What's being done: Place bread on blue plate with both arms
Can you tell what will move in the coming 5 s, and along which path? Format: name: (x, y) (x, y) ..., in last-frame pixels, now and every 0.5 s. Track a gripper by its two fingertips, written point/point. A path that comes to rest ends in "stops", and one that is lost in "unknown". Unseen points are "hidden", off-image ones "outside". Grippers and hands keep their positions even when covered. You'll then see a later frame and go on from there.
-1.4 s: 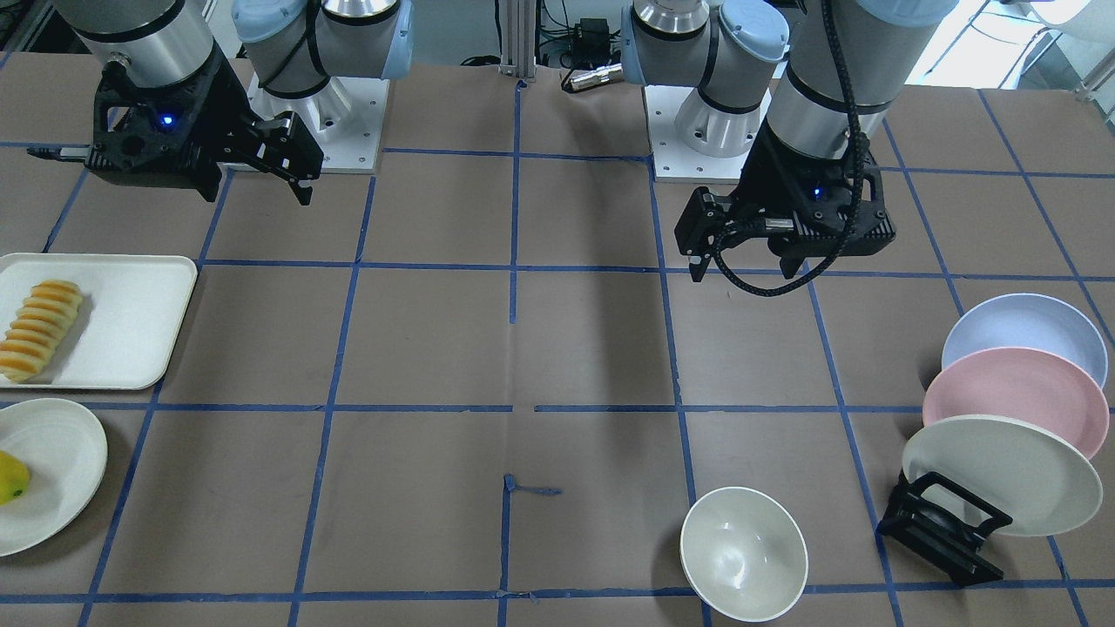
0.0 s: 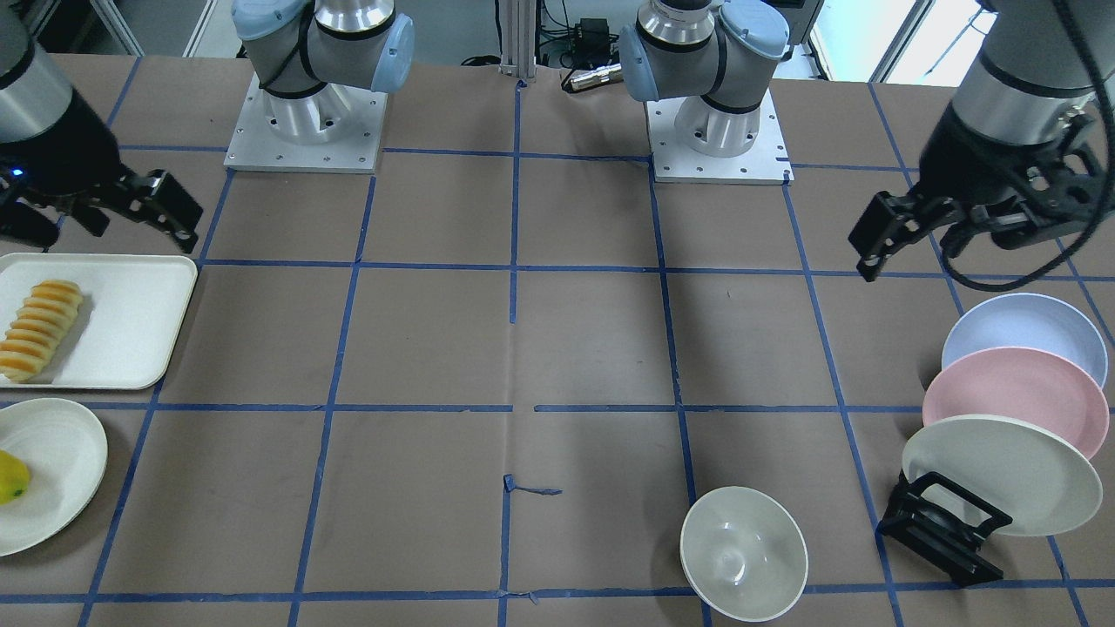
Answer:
blue plate: (1024, 345) (1024, 345) (1024, 345) (1024, 345) (1024, 345) (1028, 334) (1034, 315) (1041, 297) (993, 274) (878, 287) (733, 346)
robot's left gripper: (940, 254)/(864, 275) (1078, 224)/(1025, 261) outside/(1097, 288) (1094, 285)/(1068, 328) (1079, 284)/(1054, 322) (1065, 302)/(1062, 307) (1073, 299)/(1073, 299) (1097, 266)/(1097, 266) (1043, 208)/(1043, 208) (938, 216)/(938, 216) (792, 280)/(792, 280)
robot's right gripper: (198, 246)/(116, 231) (73, 284)/outside (28, 316)/outside (21, 329)/outside (30, 341)/outside (43, 346)/outside (54, 349)/(1, 327) (63, 348)/(12, 327) (54, 342)/(33, 334) (26, 327)/(16, 323) (19, 306)/(8, 303)

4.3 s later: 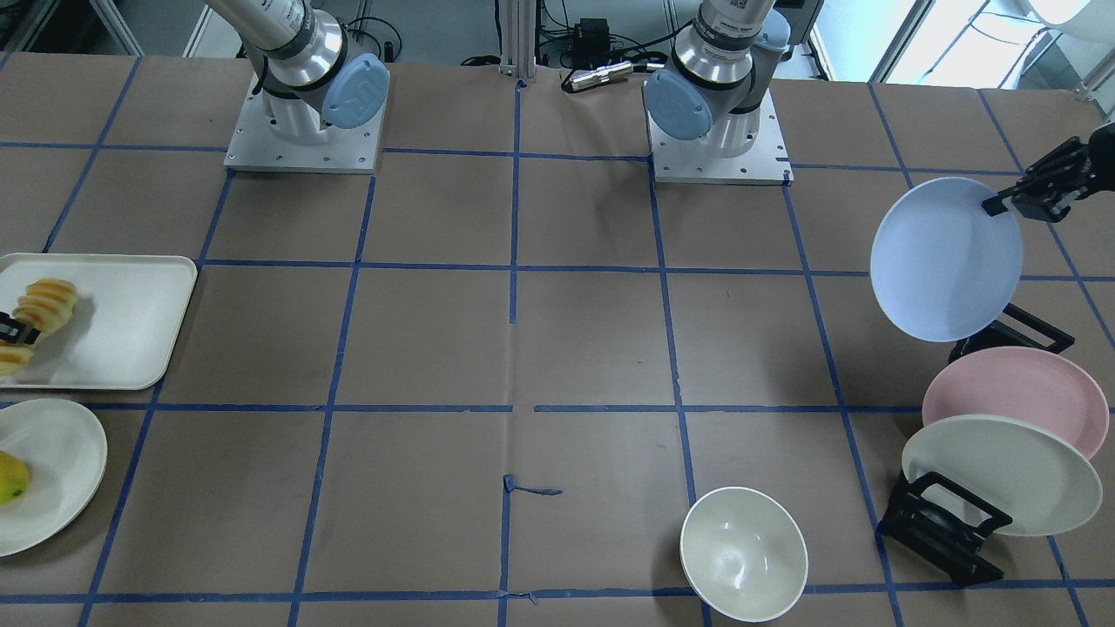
ridged golden bread: (31, 326) (31, 315) (30, 305) (91, 305) (207, 315) (311, 330) (387, 354) (464, 377) (520, 396) (529, 402) (535, 406)
blue plate: (946, 260) (802, 318) (657, 376) (571, 404) (536, 404) (512, 404) stops
robot's left gripper: (989, 208)/(989, 208) (867, 243)/(867, 243) (700, 321)/(700, 321) (594, 352)/(594, 352) (555, 351)/(555, 351) (579, 348)/(563, 361) (647, 339)/(598, 369) (749, 244)/(681, 274) (784, 249)/(700, 246) (794, 269)/(711, 251) (815, 252)/(731, 246)
robot's right gripper: (40, 337)/(31, 333) (17, 313)/(7, 309) (23, 306)/(16, 304) (76, 324)/(67, 322) (178, 330)/(169, 329) (347, 336)/(339, 335) (439, 351)/(431, 349) (514, 378)/(507, 376) (524, 396)/(516, 395) (529, 395)/(517, 394) (551, 391)/(490, 387)

